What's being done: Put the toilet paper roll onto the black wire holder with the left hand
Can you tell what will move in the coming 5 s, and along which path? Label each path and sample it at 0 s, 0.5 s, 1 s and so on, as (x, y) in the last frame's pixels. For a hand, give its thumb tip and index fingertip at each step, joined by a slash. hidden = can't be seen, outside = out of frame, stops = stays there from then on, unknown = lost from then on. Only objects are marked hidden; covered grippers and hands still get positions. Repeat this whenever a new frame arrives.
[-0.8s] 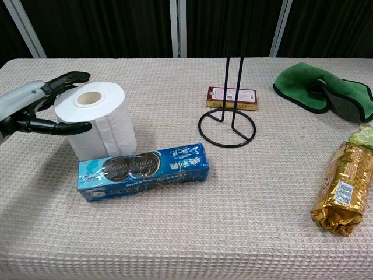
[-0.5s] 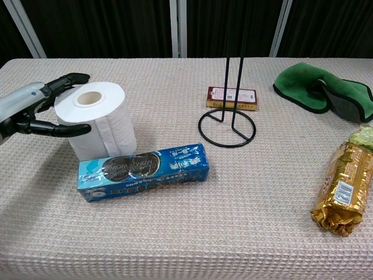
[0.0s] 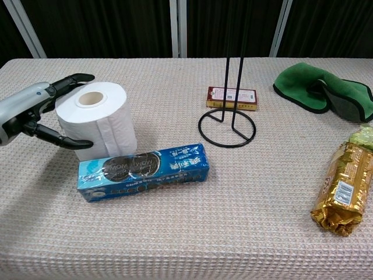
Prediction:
white toilet paper roll: (99, 123) (97, 97) (76, 0) hidden (209, 0) (232, 0) (242, 0) (237, 19) (232, 60) (231, 103) (230, 102)
left robot hand: (92, 144)/(94, 77) (92, 112)/(86, 48) outside outside outside outside outside outside (230, 31)/(228, 2) (200, 26)/(186, 1) (160, 33)/(143, 2)

